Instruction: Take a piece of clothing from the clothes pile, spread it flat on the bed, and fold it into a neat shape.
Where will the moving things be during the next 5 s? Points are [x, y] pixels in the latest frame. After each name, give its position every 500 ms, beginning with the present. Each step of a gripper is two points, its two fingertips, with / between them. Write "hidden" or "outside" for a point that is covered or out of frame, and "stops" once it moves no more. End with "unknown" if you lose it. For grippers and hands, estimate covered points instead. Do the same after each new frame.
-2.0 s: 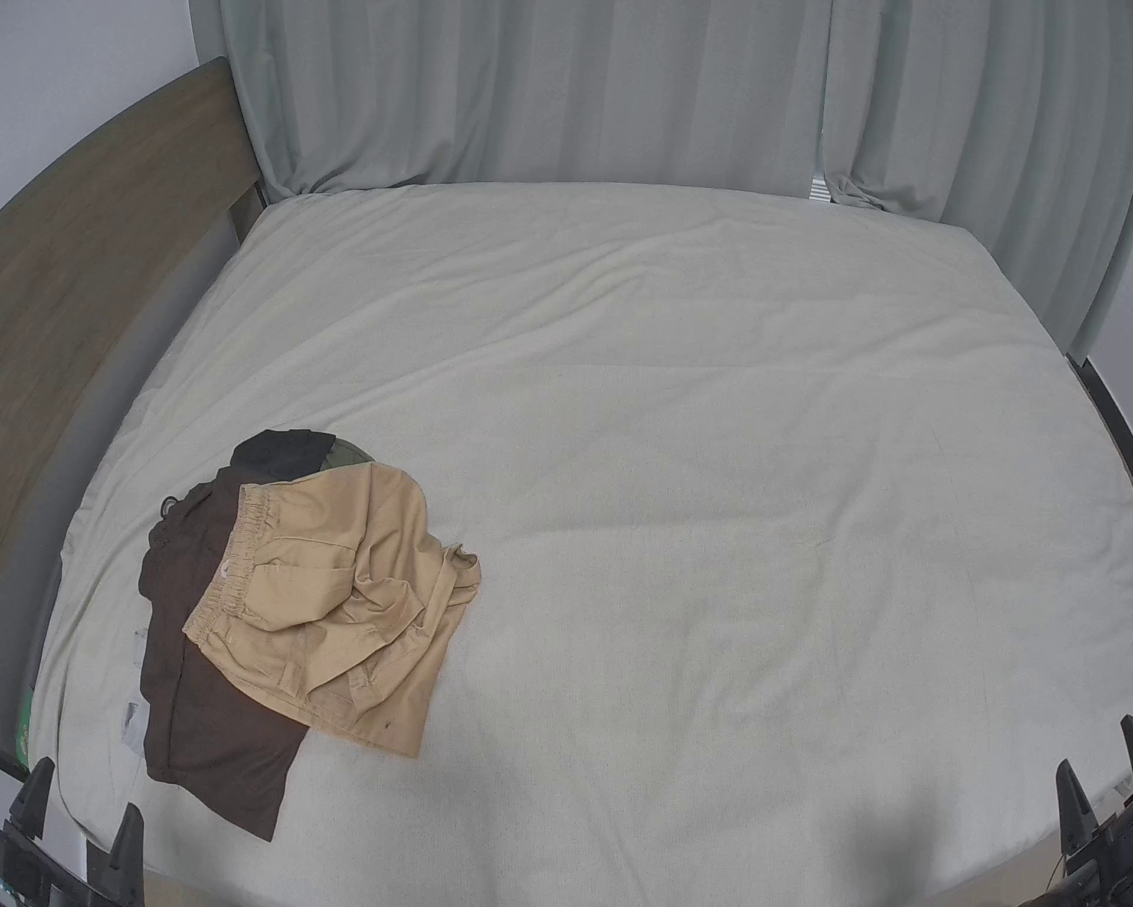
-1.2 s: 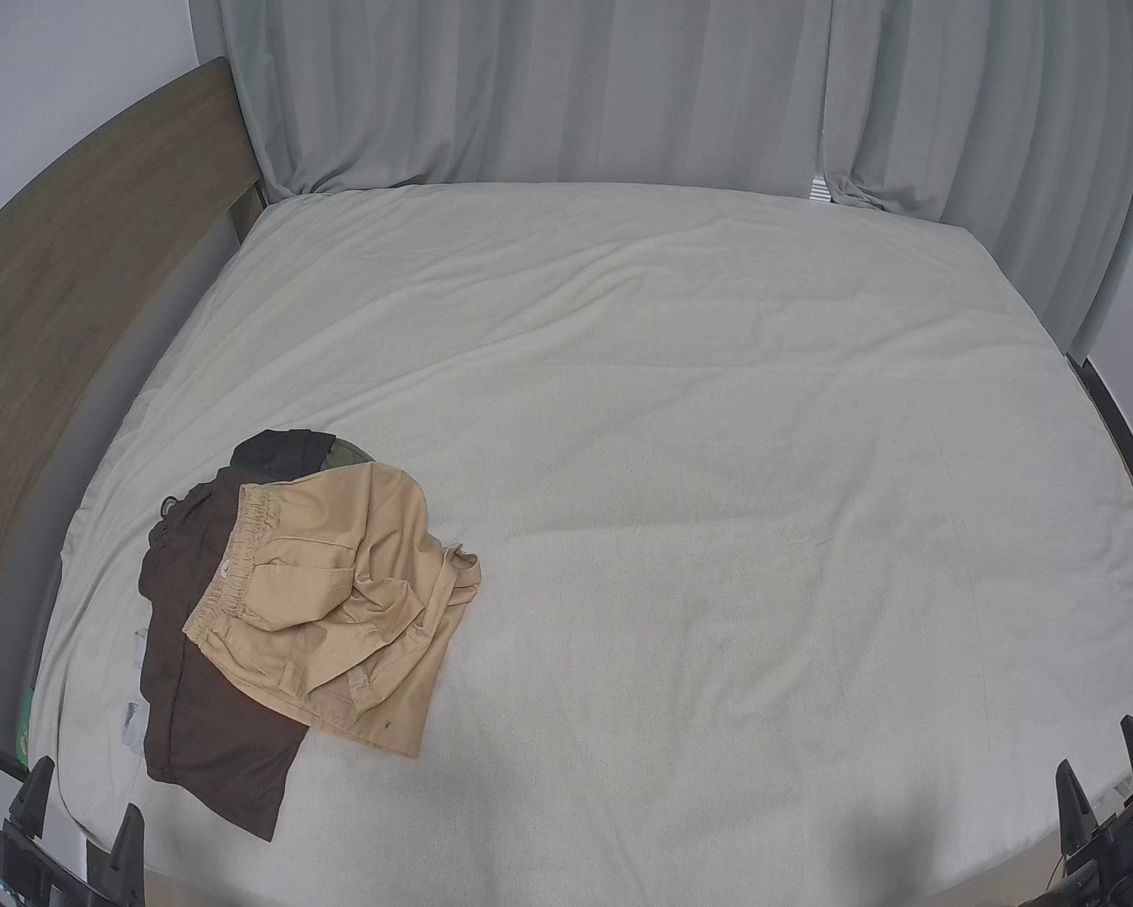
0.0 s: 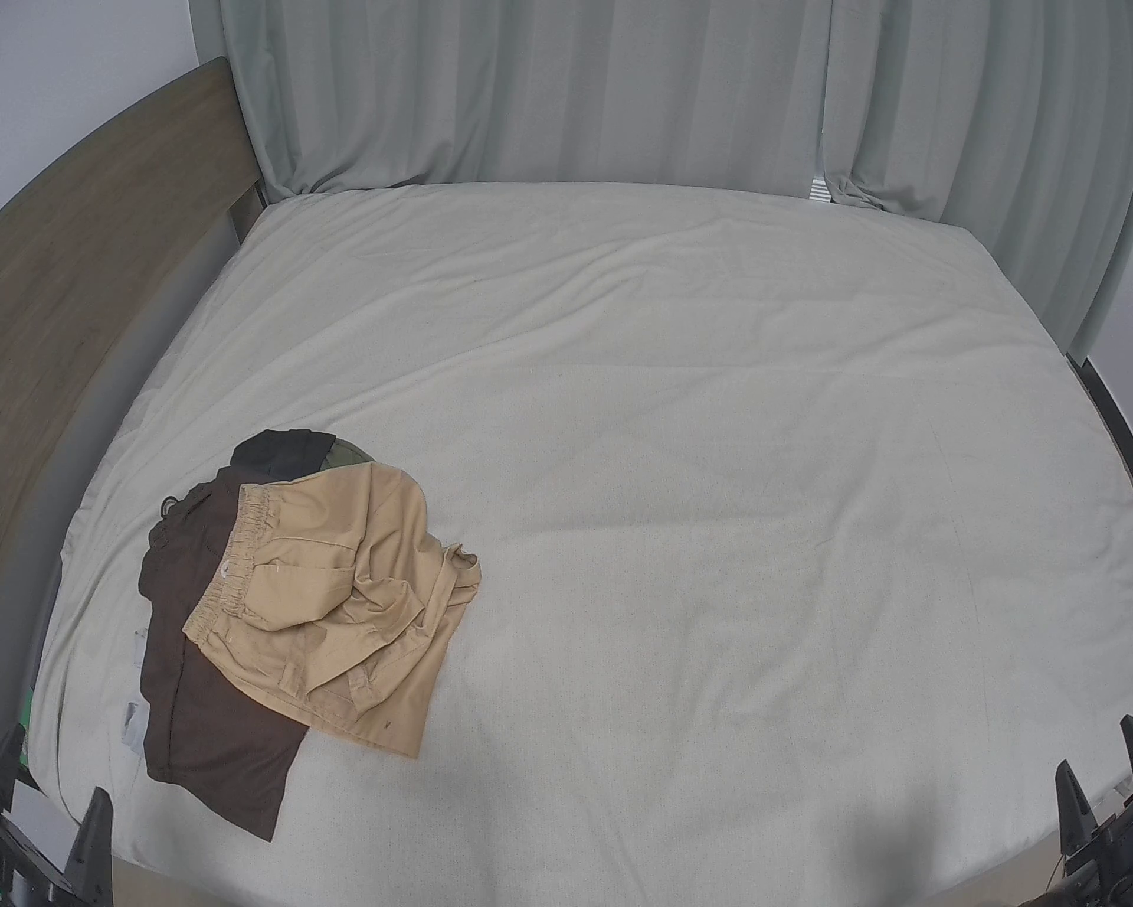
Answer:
robot's left gripper: [19, 723]/[96, 787] [25, 667]/[92, 736] [63, 604]/[120, 669] [105, 586]/[153, 628] [148, 546]/[194, 574] [175, 542]/[213, 550] [165, 516]/[193, 506] [177, 510]/[206, 496] [192, 521]/[222, 509] [207, 542]/[237, 531] [225, 557]/[256, 552]

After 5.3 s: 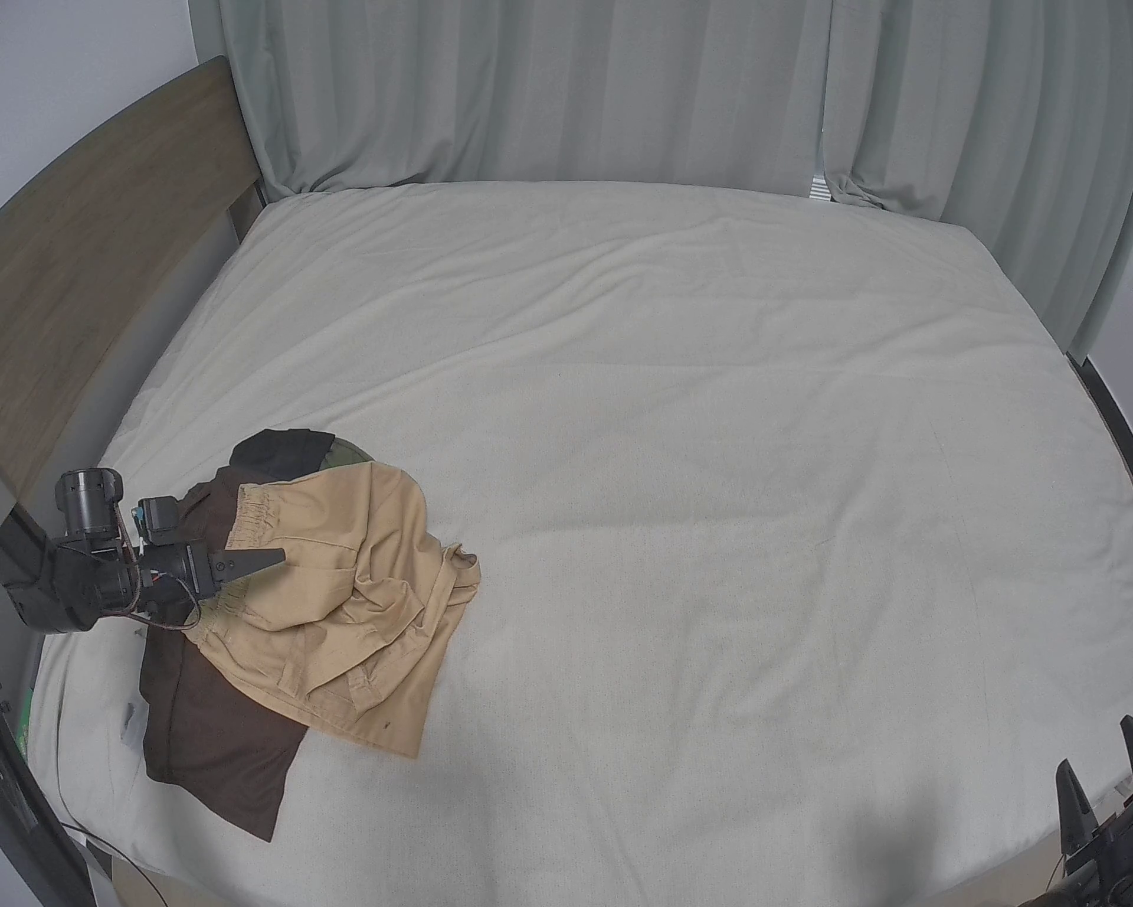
tan drawstring shorts: [340, 602] [340, 602] [341, 602] [342, 602] [345, 602] [350, 601] [357, 603] [382, 609] [434, 622] [477, 635] [521, 647]
robot's left gripper: [246, 556]/[278, 553] [269, 557]/[302, 558] [281, 556]/[300, 557] [284, 557]/[286, 557] [278, 544]/[280, 544] [272, 538]/[274, 538] [302, 564]/[304, 564] [365, 488]/[368, 485] [439, 468]/[442, 464] [539, 446]/[543, 442] [653, 462]/[658, 458]

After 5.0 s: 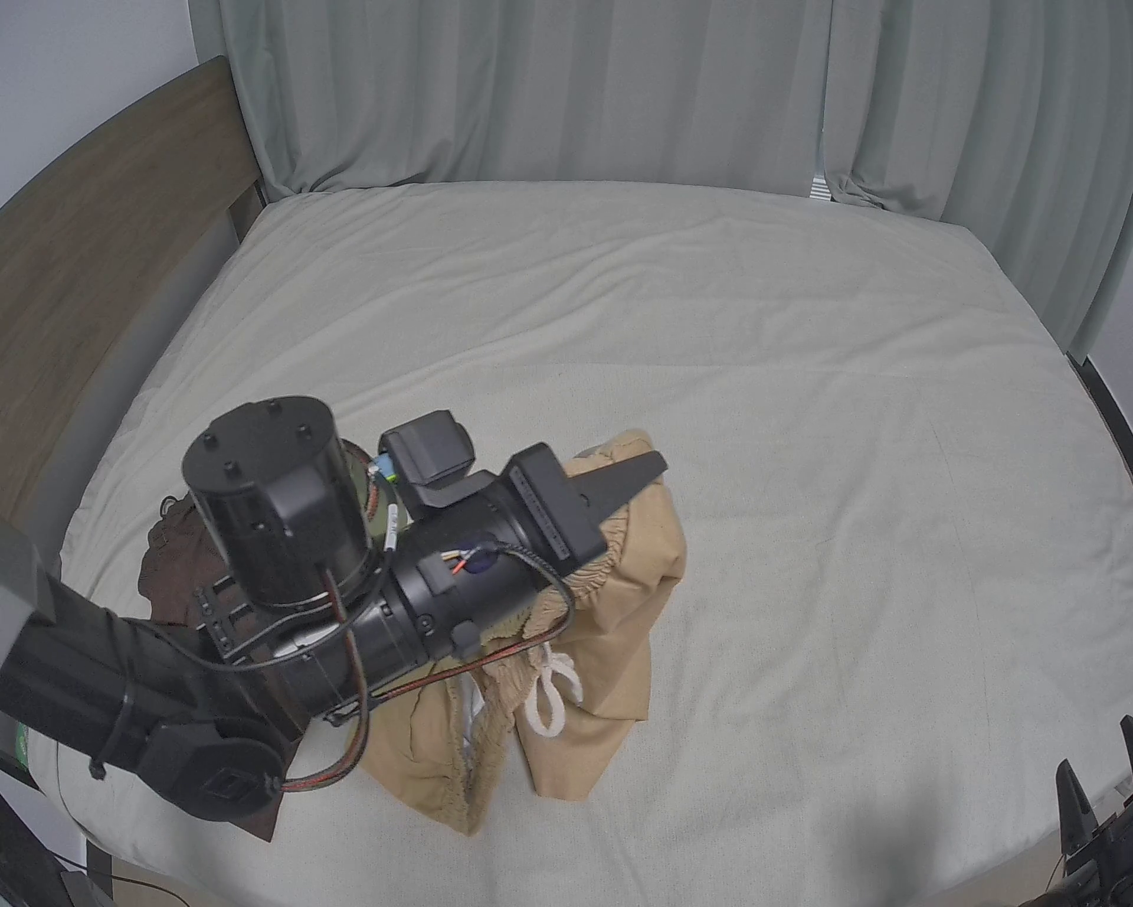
tan drawstring shorts: [521, 647] [617, 648] [727, 621] [724, 629] [627, 661] [618, 675] [608, 680] [597, 682] stops
robot's left gripper: [653, 462]/[658, 458] [775, 442]/[781, 437] [943, 314]/[949, 307] [760, 414]/[766, 408] [525, 491]/[528, 490] [470, 542]/[473, 542] [439, 586]/[442, 587] [379, 583]/[382, 585] [377, 582]/[380, 584] stops
robot's right gripper: [1068, 756]/[1127, 715] [1068, 756]/[1127, 715] [1068, 756]/[1127, 715] [1068, 756]/[1127, 715] [1069, 756]/[1127, 715] [1068, 756]/[1127, 715] [1068, 757]/[1127, 715] [1068, 757]/[1127, 715] [1068, 757]/[1127, 715] [1116, 708]/outside outside

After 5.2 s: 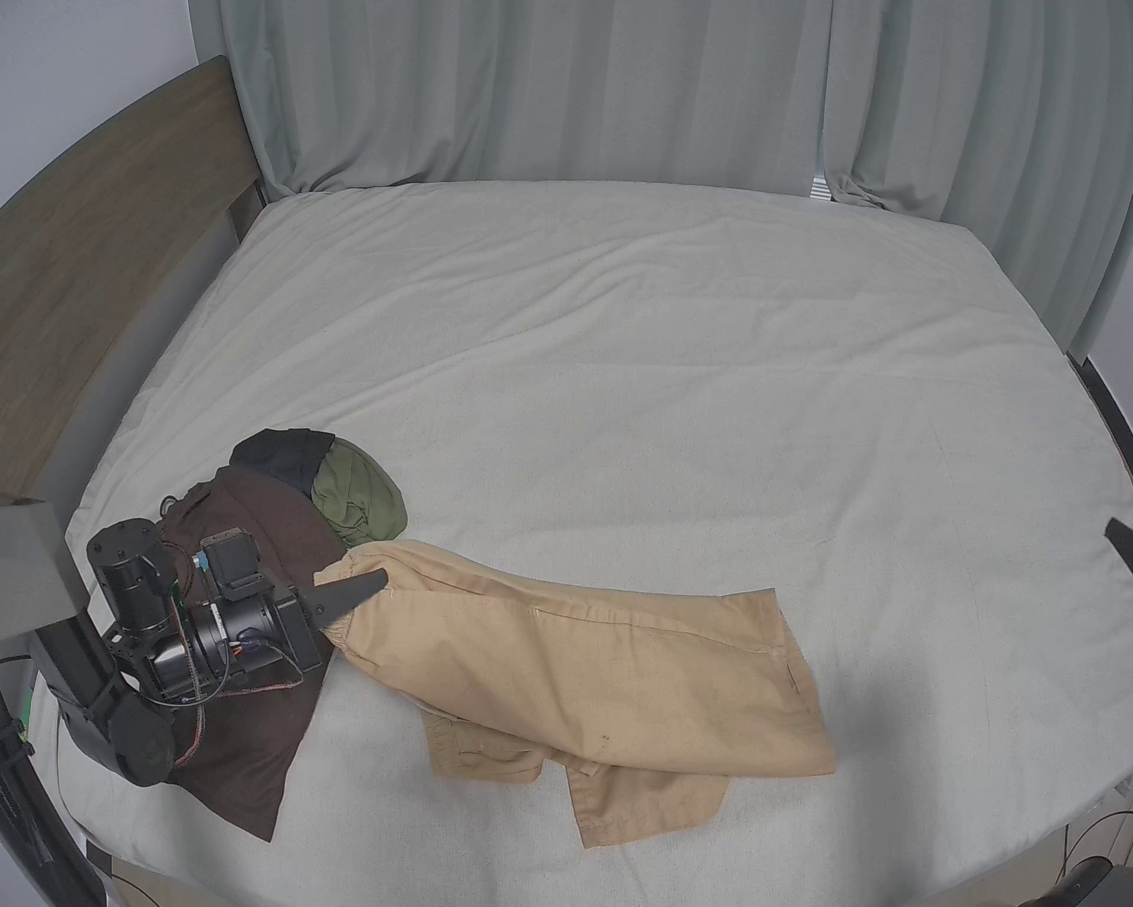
robot's right gripper: [1115, 519]/outside [1035, 454]/[1072, 475] [968, 439]/[1003, 457] [914, 478]/[952, 496] [854, 535]/[896, 551] [824, 569]/[867, 584] [795, 593]/[837, 610] [768, 623]/[809, 639] [742, 641]/[781, 659] [739, 649]/[770, 669] [778, 617]/[798, 639]

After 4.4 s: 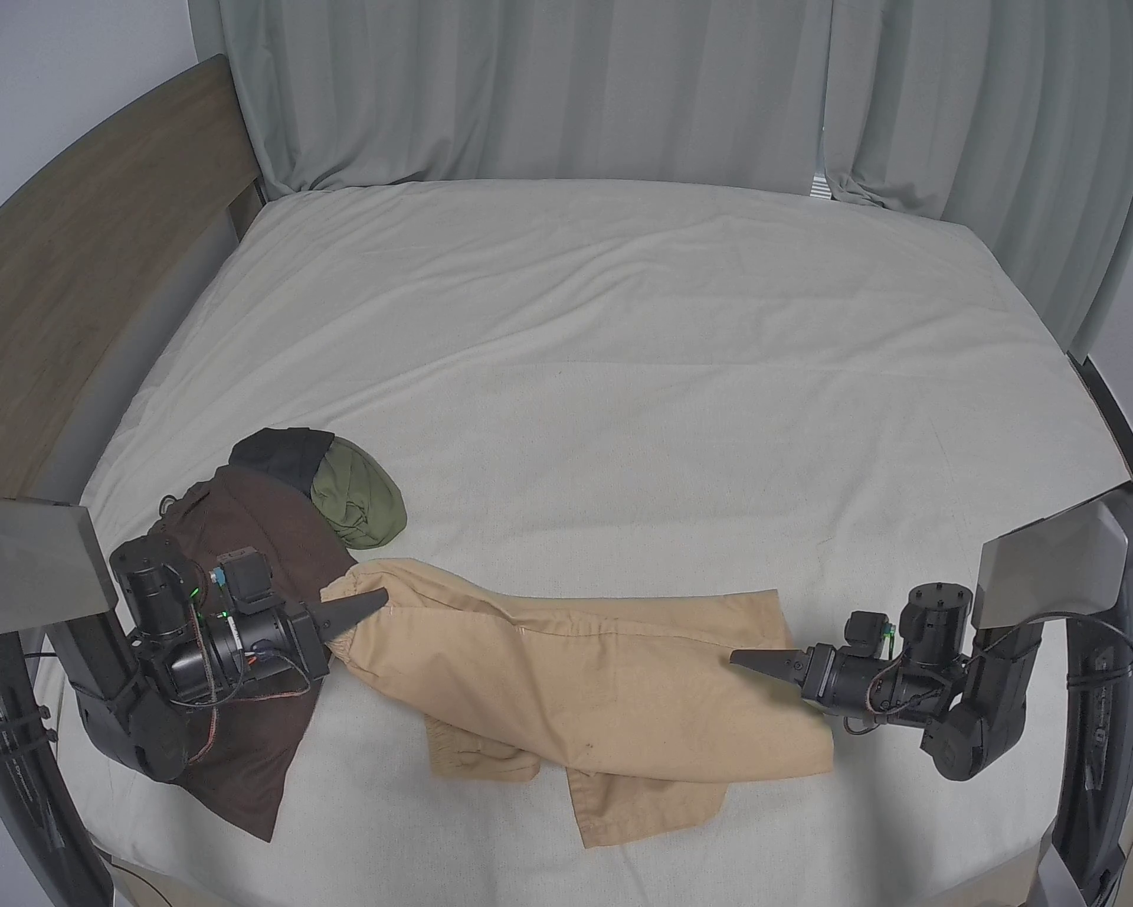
tan drawstring shorts: [593, 687] [593, 686] [593, 686] [591, 678] [587, 666] [584, 653] [575, 631] [568, 609] [563, 593] [564, 583] [565, 577]
robot's left gripper: [380, 591]/[383, 593] [381, 591]/[384, 593] [382, 591]/[384, 593] [383, 592]/[386, 594] [383, 581]/[386, 582] [374, 533]/[376, 535] [360, 489]/[363, 491] [343, 446]/[346, 447] [324, 422]/[326, 423] [299, 417]/[301, 418] [297, 425]/[299, 426]
robot's right gripper: [735, 653]/[767, 673] [778, 618]/[798, 640] [763, 631]/[785, 653] [742, 627]/[767, 647] [752, 636]/[753, 636] [781, 586]/[781, 587] [807, 542]/[808, 543] [825, 508]/[826, 509] [844, 475]/[844, 476] [869, 443]/[869, 444] [873, 437]/[873, 438]

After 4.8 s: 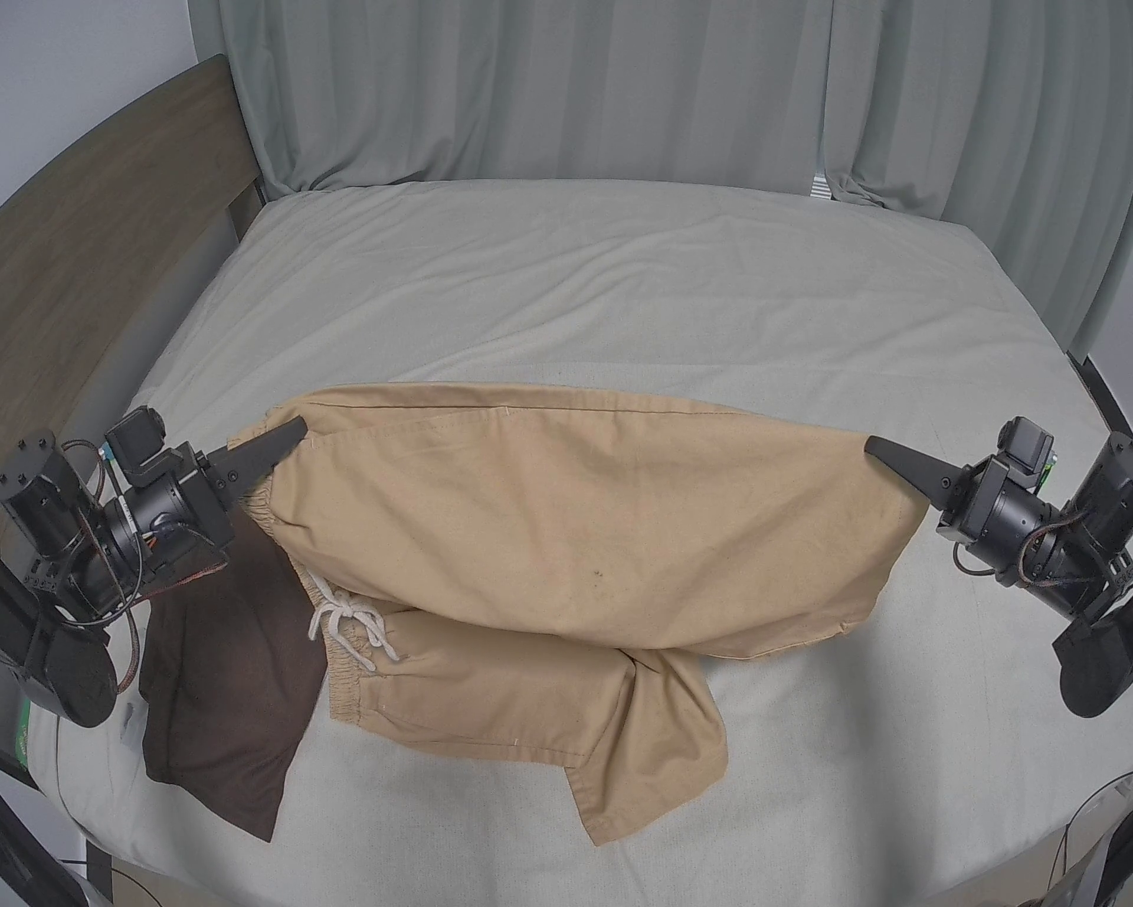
tan drawstring shorts: [565, 577] [565, 576] [565, 574] [561, 576] [559, 579] [557, 582] [553, 593] [551, 602] stops
robot's left gripper: [295, 422]/[297, 423] [301, 424]/[303, 425] [320, 420]/[322, 420] [342, 414]/[344, 414] [360, 409]/[363, 408] [369, 419]/[371, 418] [367, 428]/[392, 401] [353, 446]/[380, 412] [318, 475]/[353, 451] [313, 504]/[351, 510] [326, 537]/[372, 565]
robot's right gripper: [873, 437]/[873, 438] [871, 433]/[871, 434] [850, 405]/[850, 406] [818, 404]/[818, 405] [792, 415]/[792, 416] [778, 424]/[778, 424] [774, 402]/[790, 414] [778, 451]/[801, 467] [773, 520]/[800, 530] [761, 635]/[796, 632] [742, 703]/[781, 698]

